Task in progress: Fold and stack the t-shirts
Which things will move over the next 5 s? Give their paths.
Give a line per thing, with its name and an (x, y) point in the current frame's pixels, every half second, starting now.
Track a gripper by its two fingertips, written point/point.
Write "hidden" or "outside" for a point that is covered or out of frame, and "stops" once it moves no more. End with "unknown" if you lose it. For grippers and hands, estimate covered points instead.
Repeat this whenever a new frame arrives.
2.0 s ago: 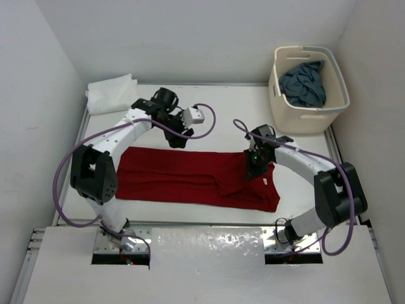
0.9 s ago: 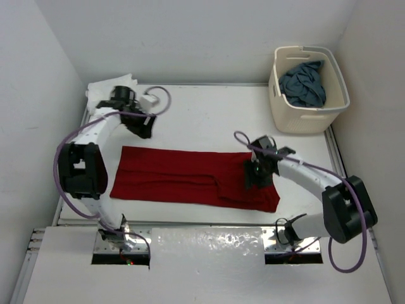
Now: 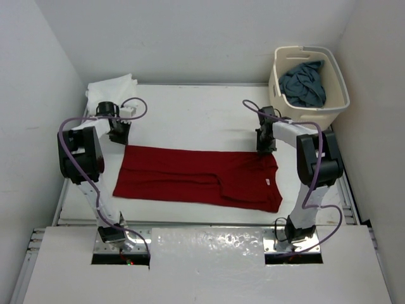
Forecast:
red t-shirt: (199, 177) (201, 170) (201, 167) (200, 162) (194, 154) (194, 154) (191, 156) (189, 156) (185, 150) (194, 148) (194, 150)
robot's left gripper: (126, 144)/(127, 144) (110, 155)/(111, 156) (122, 146)/(136, 152) (127, 152)/(128, 152) (126, 163)/(127, 164) (127, 166)/(128, 167) (126, 172)/(127, 172) (126, 172)/(127, 173) (131, 176)/(131, 177) (156, 193)/(158, 194) (148, 189)/(154, 194)
robot's right gripper: (262, 155)/(263, 155) (246, 131)/(247, 131) (244, 130)/(244, 130) (242, 122)/(242, 122) (217, 93)/(233, 96) (257, 96)/(261, 97) (260, 143)/(266, 146) (257, 136)/(268, 144) (241, 112)/(241, 112) (233, 90)/(236, 93) (235, 103)/(254, 109)

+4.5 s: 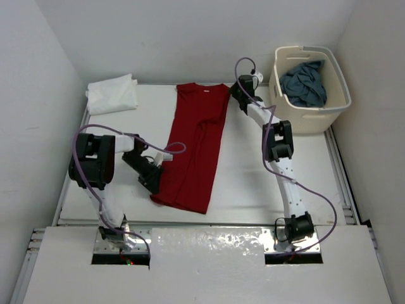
red t-shirt: (195, 148) (194, 150) (194, 151) (194, 151) (194, 151) (197, 152) (199, 153) (199, 152) (199, 149) (199, 139) (199, 128)
robot's left gripper: (157, 194)/(159, 196) (146, 185)/(152, 190) (132, 157)/(135, 163) (144, 191)/(143, 196) (158, 182)/(158, 187) (167, 199)/(162, 204) (168, 210)/(162, 214) (170, 210)/(168, 213) (179, 192)/(179, 194) (177, 146)/(177, 148) (176, 132)/(177, 133)
robot's right gripper: (232, 89)/(238, 93) (233, 104)/(253, 110) (214, 197)/(225, 195) (199, 213)/(207, 213) (216, 214)/(217, 214) (215, 214)/(225, 215) (216, 213)/(226, 214) (217, 215)/(221, 215) (223, 203)/(223, 203) (218, 139)/(219, 139) (224, 130)/(224, 130)

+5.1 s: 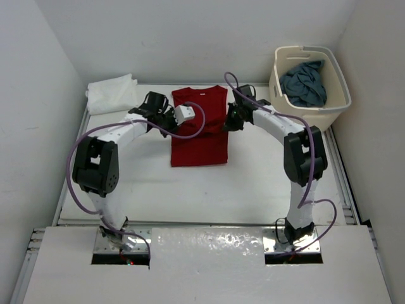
red t-shirt: (199, 127) (199, 125) (199, 125) (199, 125) (200, 125) (200, 125) (200, 125) (200, 125) (201, 127) (201, 144) (201, 152)
robot's left gripper: (176, 130)/(177, 131) (175, 122)/(177, 125) (167, 104)/(173, 114) (180, 149)/(179, 162) (179, 158)/(176, 171) (179, 161)/(179, 163) (180, 160)/(179, 167) (182, 161)/(181, 162) (179, 163)/(179, 164) (169, 180)/(169, 181) (168, 146)/(169, 147)
robot's right gripper: (224, 129)/(224, 129) (220, 125)/(227, 127) (229, 114)/(233, 115) (214, 123)/(214, 123) (211, 114)/(220, 116) (223, 155)/(235, 158) (219, 153)/(228, 157) (220, 157)/(228, 160) (223, 163)/(224, 163) (225, 183)/(226, 183) (226, 159)/(226, 159)

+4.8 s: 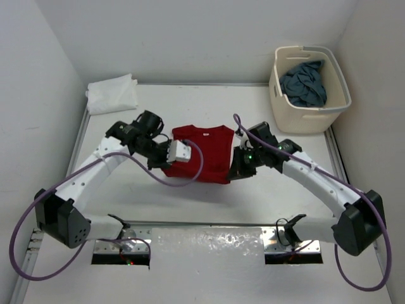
red t-shirt: (201, 154) (203, 150) (205, 146) (207, 142) (208, 142) (208, 141) (210, 140) (212, 139) (209, 137) (188, 125) (151, 107)
robot's left gripper: (169, 166)/(169, 168) (174, 129)/(174, 130) (182, 117)/(183, 118) (176, 109)/(183, 115) (189, 107)/(192, 110) (191, 124)/(195, 125) (175, 108)/(192, 113) (180, 135)/(195, 137) (198, 135)/(199, 135) (171, 109)/(173, 110) (130, 91)/(132, 93)
robot's right gripper: (227, 178)/(228, 178) (227, 137)/(227, 137) (234, 129)/(235, 130) (234, 117)/(247, 122) (226, 118)/(226, 118) (235, 126)/(235, 126) (235, 114)/(246, 116) (240, 138)/(253, 139) (244, 139)/(257, 141) (249, 142)/(263, 143) (251, 145)/(266, 145)

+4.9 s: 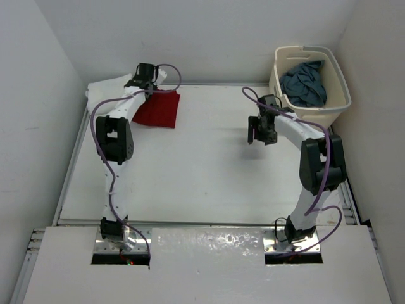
red t-shirt: (156, 108) (134, 105) (112, 101) (107, 100) stops
blue-grey t-shirt: (304, 85) (304, 85) (304, 85) (304, 85) (304, 85) (304, 85) (304, 86) (305, 91) (306, 93) (307, 91) (312, 77)
cream laundry basket: (310, 89) (310, 89) (310, 89) (310, 89) (310, 89) (310, 89) (310, 91) (313, 96) stops
robot's left gripper: (138, 95)/(140, 96) (98, 83)/(100, 84) (90, 86)/(96, 87) (85, 94)/(102, 93) (116, 74)/(134, 77) (148, 106)/(162, 112) (148, 109)/(162, 115) (148, 109)/(162, 116) (147, 110)/(161, 117) (148, 112)/(161, 120) (148, 114)/(161, 121)
robot's right gripper: (251, 143)/(265, 144) (252, 146)/(266, 146) (249, 143)/(263, 143) (245, 127)/(260, 127) (251, 80)/(268, 81) (304, 75)/(319, 82) (293, 116)/(309, 119) (301, 119)/(318, 121) (304, 85)/(322, 90) (300, 98)/(304, 98) (319, 76)/(320, 76)

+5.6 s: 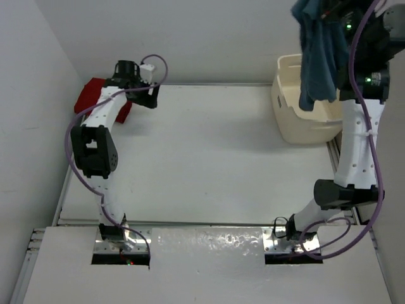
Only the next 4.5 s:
blue-grey t-shirt: (321, 49) (168, 99) (176, 126) (182, 143) (181, 141) (183, 115) (188, 103) (195, 143) (197, 156) (197, 156)
robot's left gripper: (141, 100)/(156, 106) (118, 96)/(135, 99) (126, 106)/(142, 111) (130, 136)/(144, 143) (128, 140)/(142, 145) (136, 96)/(137, 97) (129, 49)/(130, 50) (134, 164)/(145, 176) (96, 138)/(115, 139) (61, 154)/(83, 148)
robot's right gripper: outside (193, 59)/(193, 59) (211, 140)/(231, 136) (215, 127)/(229, 123) (192, 144)/(203, 139) (216, 100)/(217, 100) (257, 46)/(258, 46) (249, 172)/(266, 173) (186, 164)/(201, 148) (137, 210)/(144, 189)

